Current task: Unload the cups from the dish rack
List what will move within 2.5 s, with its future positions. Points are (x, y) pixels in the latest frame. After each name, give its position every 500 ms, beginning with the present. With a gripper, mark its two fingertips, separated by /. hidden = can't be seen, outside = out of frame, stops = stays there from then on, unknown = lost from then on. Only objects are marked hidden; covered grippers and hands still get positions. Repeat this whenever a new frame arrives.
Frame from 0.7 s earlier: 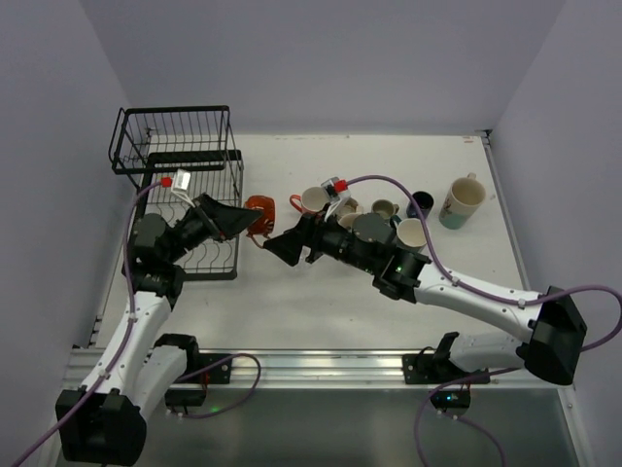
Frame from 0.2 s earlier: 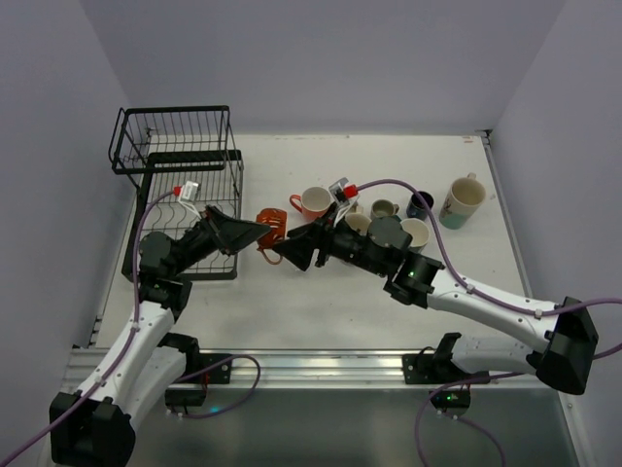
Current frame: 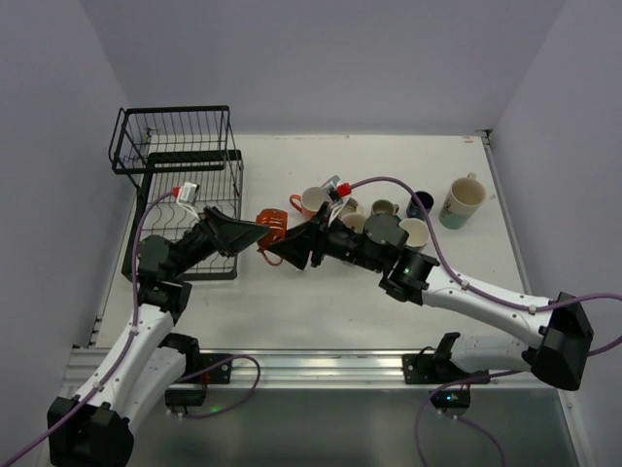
dark red mug with black interior: (271, 232) (278, 242) (327, 268) (350, 289) (360, 299) (361, 300)
robot's left gripper: (268, 226)/(269, 227) (269, 228)/(270, 230) (232, 208)/(257, 214) (220, 228)/(250, 235) stops
robot's right gripper: (269, 247)/(277, 238) (263, 248)/(263, 247) (311, 273)/(313, 272) (349, 307)/(351, 306) (336, 302)/(351, 299) (335, 275)/(365, 266)

